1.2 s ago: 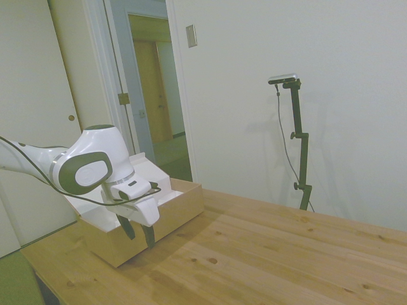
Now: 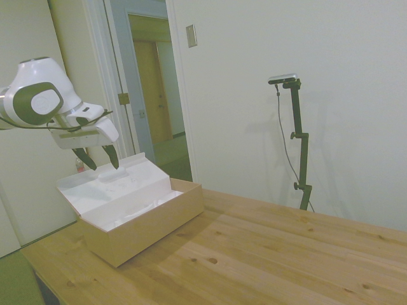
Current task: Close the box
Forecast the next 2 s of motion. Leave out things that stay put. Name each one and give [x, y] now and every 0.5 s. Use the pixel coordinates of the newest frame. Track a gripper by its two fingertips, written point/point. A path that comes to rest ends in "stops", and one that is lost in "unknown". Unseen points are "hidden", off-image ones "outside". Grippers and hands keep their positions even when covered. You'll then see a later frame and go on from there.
gripper: [116, 165]/[96, 167] [95, 150]/[75, 155] [93, 159]/[76, 168] [99, 167]/[83, 176] [114, 151]/[98, 159]

